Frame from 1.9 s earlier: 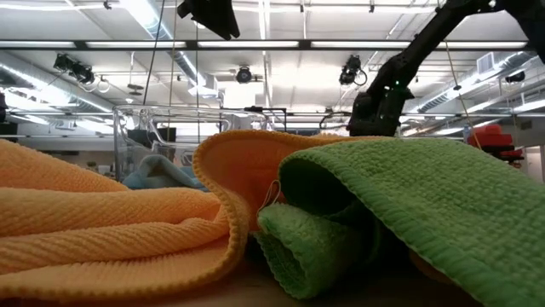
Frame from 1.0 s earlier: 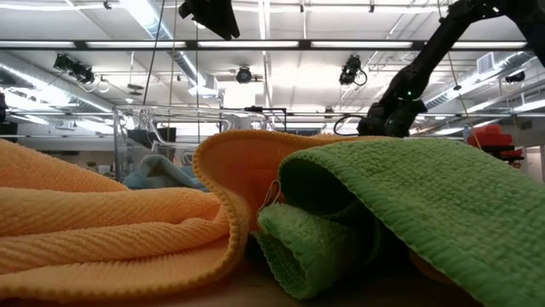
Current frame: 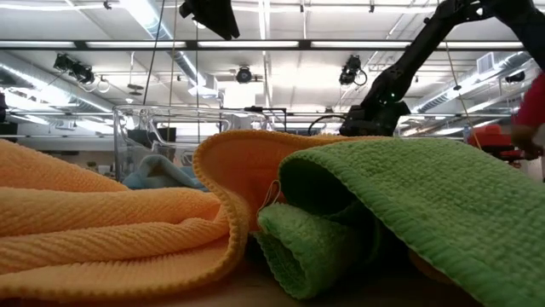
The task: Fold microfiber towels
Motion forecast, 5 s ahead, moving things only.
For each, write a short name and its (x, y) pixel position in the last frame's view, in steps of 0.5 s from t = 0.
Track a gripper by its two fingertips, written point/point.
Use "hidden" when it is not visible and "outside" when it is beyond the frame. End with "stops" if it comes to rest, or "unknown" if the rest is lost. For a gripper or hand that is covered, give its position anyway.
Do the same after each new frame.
pink microfiber towel: hidden hidden (346, 104) (358, 75) (355, 47) (324, 31) (339, 31) (347, 14) (355, 17) (362, 17) (364, 19)
robot's left gripper: (233, 42)/(240, 39) (236, 40)/(244, 36) (255, 17)/(263, 3) outside outside outside (279, 28)/outside outside outside (312, 4)/outside (352, 2)/outside
robot's right gripper: (355, 180)/(355, 180) (344, 141)/(344, 141) (342, 49)/(342, 50) outside outside outside outside outside outside outside outside

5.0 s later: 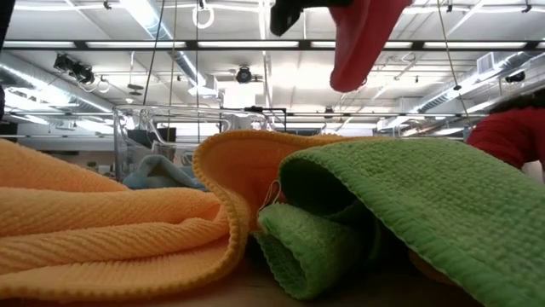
pink microfiber towel: (364, 19) (362, 19) (374, 17) (366, 36) (354, 67) (361, 74) (412, 37) (373, 105) (338, 146) (318, 151) (308, 149)
robot's left gripper: (352, 2)/outside outside outside outside (311, 1)/(311, 1) outside outside (287, 80)/(287, 80) (274, 98)/(274, 98) (250, 107)/(251, 106) (274, 94)/(274, 94)
robot's right gripper: outside outside outside outside outside outside outside (431, 90)/(430, 91) (394, 126)/(393, 127) (366, 132)/(365, 132) (383, 136)/(375, 140)

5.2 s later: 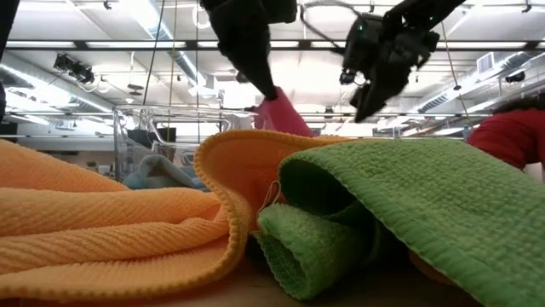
pink microfiber towel: (307, 147) (311, 136) (328, 115) (342, 95) (351, 82) (354, 78) (364, 77) (373, 76) (358, 69) (354, 48) (361, 41)
robot's left gripper: (275, 100)/(275, 99) (297, 84)/(297, 83) (319, 62)/(319, 62) (341, 1)/outside outside outside outside outside outside outside outside
robot's right gripper: (364, 111)/(356, 121) (346, 79)/(339, 91) (353, 39)/(353, 52) outside/(356, 15) outside outside/(352, 6) outside outside outside outside outside

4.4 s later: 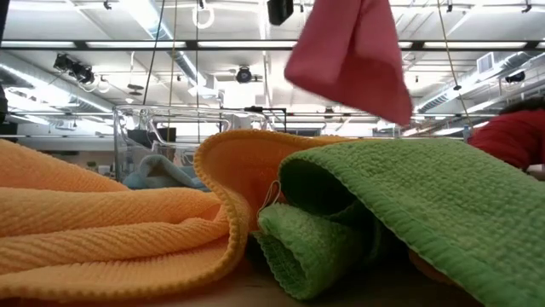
pink microfiber towel: (353, 49) (360, 42) (367, 35) (367, 39) (355, 58) (342, 74) (330, 83) (320, 91) (323, 89) (331, 80) (324, 75)
robot's left gripper: outside outside outside outside outside outside outside (313, 12)/(314, 10) (315, 4)/(316, 1) outside outside

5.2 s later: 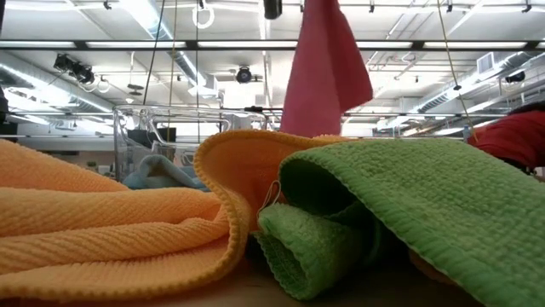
pink microfiber towel: (322, 72) (317, 75) (303, 70) (295, 67) (297, 68) (293, 62) (296, 63) (295, 63) (293, 63) (295, 64) (303, 64)
robot's right gripper: outside outside outside outside outside (297, 10)/(299, 19) (293, 32)/(295, 42) (311, 33)/(310, 43) (324, 61)/(323, 68) (335, 85)/(334, 90) (351, 90)/(351, 90)

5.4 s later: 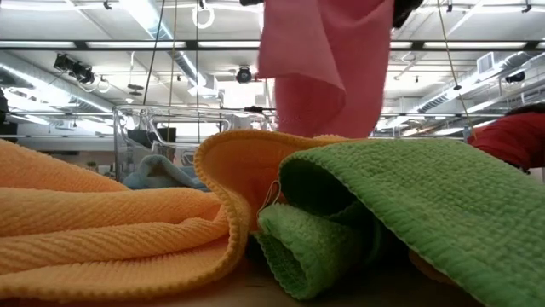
pink microfiber towel: (329, 61) (375, 60) (383, 53) (371, 105) (364, 117) (369, 122) (378, 125) (386, 130) (392, 143) (391, 151) (387, 159)
robot's left gripper: outside outside outside (289, 43)/(289, 42) (284, 47)/(284, 46) (276, 76)/(277, 75) (272, 56)/(272, 55) (273, 91)/(273, 88) (263, 122)/(264, 118) (266, 124)/(266, 121) (269, 134)/(270, 129)
robot's right gripper: (392, 19)/(392, 20) outside outside (455, 68)/(454, 68) (451, 79)/(450, 79) (464, 121)/(463, 121) (497, 107)/(497, 107) (533, 130)/(532, 130) outside outside outside

